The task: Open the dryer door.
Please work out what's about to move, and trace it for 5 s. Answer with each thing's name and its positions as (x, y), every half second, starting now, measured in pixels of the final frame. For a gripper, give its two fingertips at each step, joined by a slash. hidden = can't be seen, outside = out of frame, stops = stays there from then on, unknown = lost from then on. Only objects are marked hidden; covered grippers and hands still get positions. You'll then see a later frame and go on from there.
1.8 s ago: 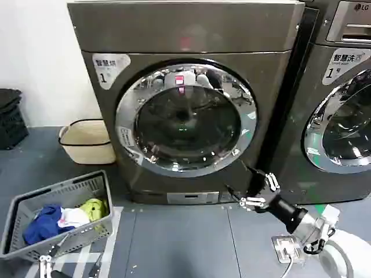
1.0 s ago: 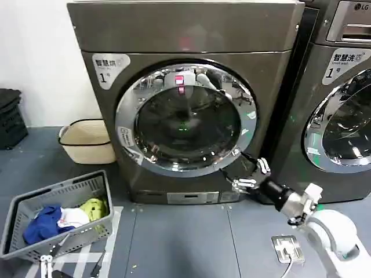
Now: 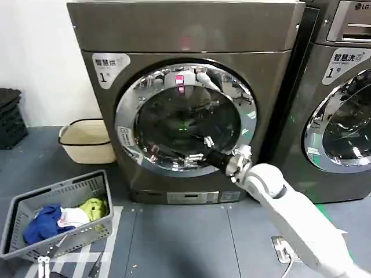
round chrome-rimmed glass dryer door: (186, 120) (186, 120) (186, 120) (186, 120) (186, 120) (186, 120) (185, 125) (185, 131) (186, 138) (190, 147) (193, 154)
left gripper: (67, 235)/(104, 251) (67, 235)/(104, 251) (68, 235)/(104, 251) (67, 234)/(103, 251) (68, 233)/(104, 250) (67, 232)/(104, 248) (60, 214)/(94, 235) (53, 196)/(84, 222) (64, 181)/(92, 207) (87, 167)/(114, 191) (121, 161)/(140, 191)
right gripper: (173, 153)/(191, 136) (158, 151)/(176, 134) (143, 148)/(161, 132) (129, 145)/(149, 130) (123, 146)/(142, 129) (113, 152)/(134, 131) (115, 168)/(135, 145) (118, 184)/(135, 159) (127, 202)/(142, 171) (141, 221)/(153, 183) (172, 221)/(181, 185)

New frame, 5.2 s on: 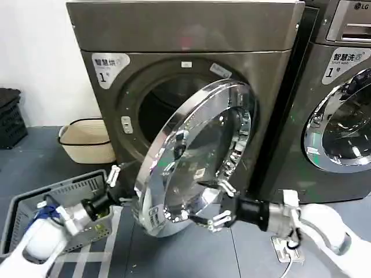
round chrome-rimmed glass dryer door: (195, 156) (215, 164) (236, 173) (257, 178) (281, 178) (304, 178) (320, 171) (325, 155) (324, 148) stops
left gripper: (137, 160)/(151, 195) (165, 164)/(179, 197) (192, 167)/(206, 199) (217, 168)/(231, 200) (238, 168)/(250, 200) (260, 168)/(269, 199) (276, 164)/(284, 195) (285, 155)/(292, 184) (286, 151)/(291, 180) (281, 159)/(286, 191) (205, 155)/(219, 180)

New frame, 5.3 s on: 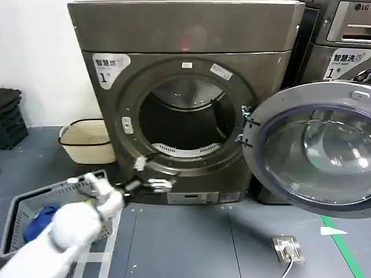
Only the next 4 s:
left gripper: (160, 153)/(179, 173) (98, 184)/(119, 188) (72, 215)/(85, 213) (53, 224)/(67, 215) (51, 211)/(67, 198) (52, 198)/(69, 181) (51, 200)/(69, 183) (50, 201)/(68, 184) (49, 203)/(67, 187)

